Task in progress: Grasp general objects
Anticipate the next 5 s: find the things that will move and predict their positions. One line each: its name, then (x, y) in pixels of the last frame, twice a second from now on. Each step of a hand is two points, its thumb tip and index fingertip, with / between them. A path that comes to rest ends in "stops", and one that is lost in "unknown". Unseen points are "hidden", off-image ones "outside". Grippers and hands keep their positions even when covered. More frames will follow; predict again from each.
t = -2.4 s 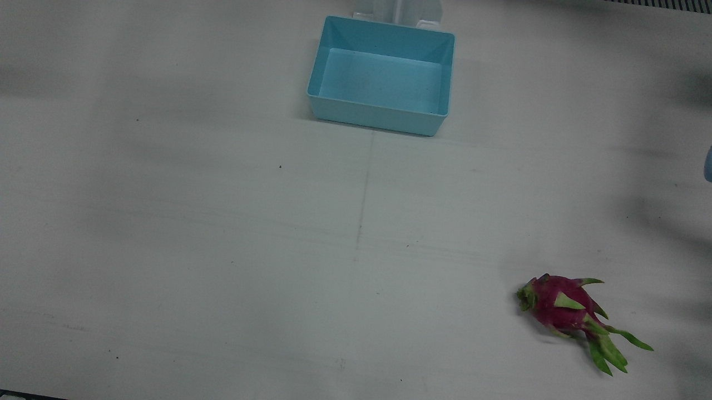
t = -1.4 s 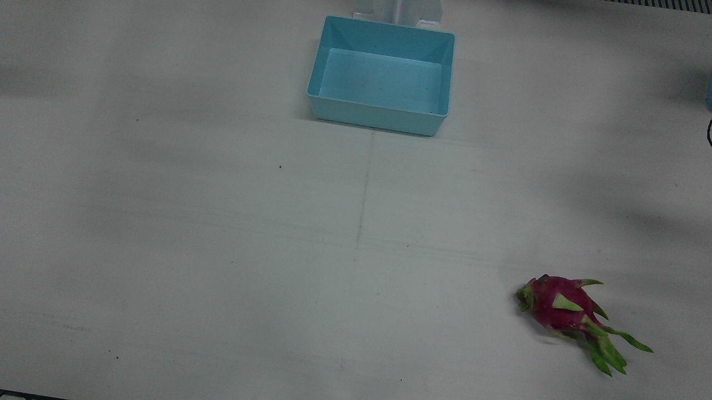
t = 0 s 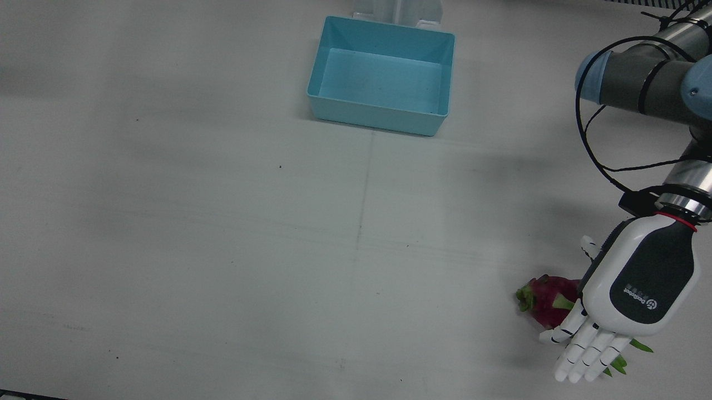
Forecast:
pink dragon fruit with green leaves: (568, 311) (568, 311) (568, 311) (569, 311) (570, 309) (570, 307) (572, 303) (560, 291) (531, 266) (492, 232) (445, 177)
white five-fingered robot hand: (585, 239)/(542, 337) (584, 254)/(545, 347) (577, 259)/(539, 348) (570, 259)/(532, 339) (570, 262)/(534, 331) (571, 266)/(537, 323) (572, 264)/(536, 318) (561, 252)/(525, 301) (543, 228)/(500, 274) (520, 197)/(466, 243) (481, 148)/(422, 181)

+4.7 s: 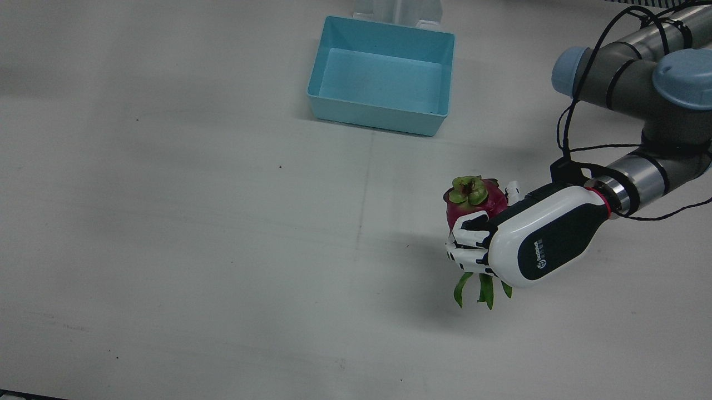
pink dragon fruit with green leaves: (478, 220) (427, 152) (376, 84) (346, 38) (355, 30) (365, 22) (363, 39) hidden hidden hidden (383, 78)
white five-fingered robot hand: (512, 186)/(454, 231) (464, 127)/(404, 153) (416, 69)/(354, 75) (388, 29)/(326, 23) (396, 21)/(334, 15) (405, 13)/(343, 8) (405, 8)/(326, 3) (406, 28)/(331, 17) (413, 62)/(352, 46) (479, 166)/(428, 176) (555, 248)/(515, 276)

